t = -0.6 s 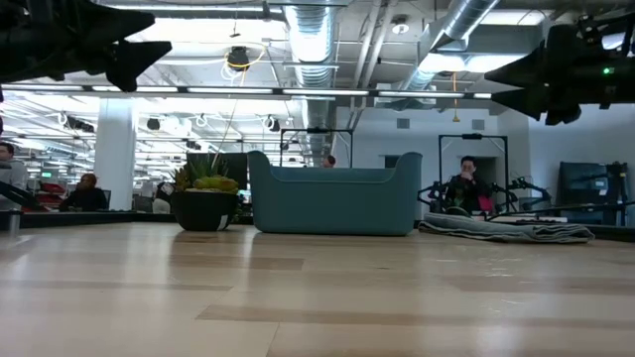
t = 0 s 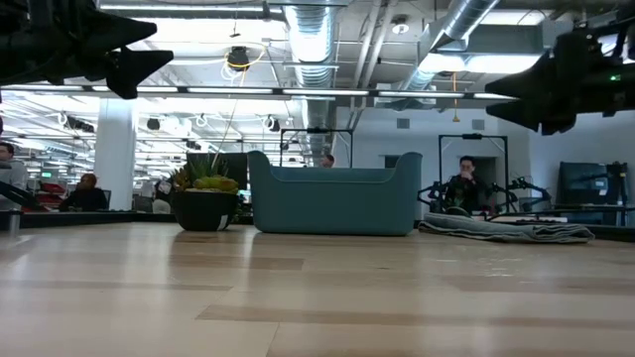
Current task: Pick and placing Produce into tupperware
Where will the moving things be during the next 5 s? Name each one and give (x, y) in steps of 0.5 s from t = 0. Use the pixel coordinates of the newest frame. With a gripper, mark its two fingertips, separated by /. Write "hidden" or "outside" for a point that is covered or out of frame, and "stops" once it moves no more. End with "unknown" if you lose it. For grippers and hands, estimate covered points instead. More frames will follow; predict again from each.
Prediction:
robot's left gripper: (174, 56)/(158, 33) (175, 68)/(159, 45) (172, 66)/(151, 42) (172, 87)/(150, 67) (172, 93)/(151, 75) stops
robot's right gripper: (486, 91)/(488, 112) (489, 91)/(485, 113) (507, 85)/(486, 110) stops

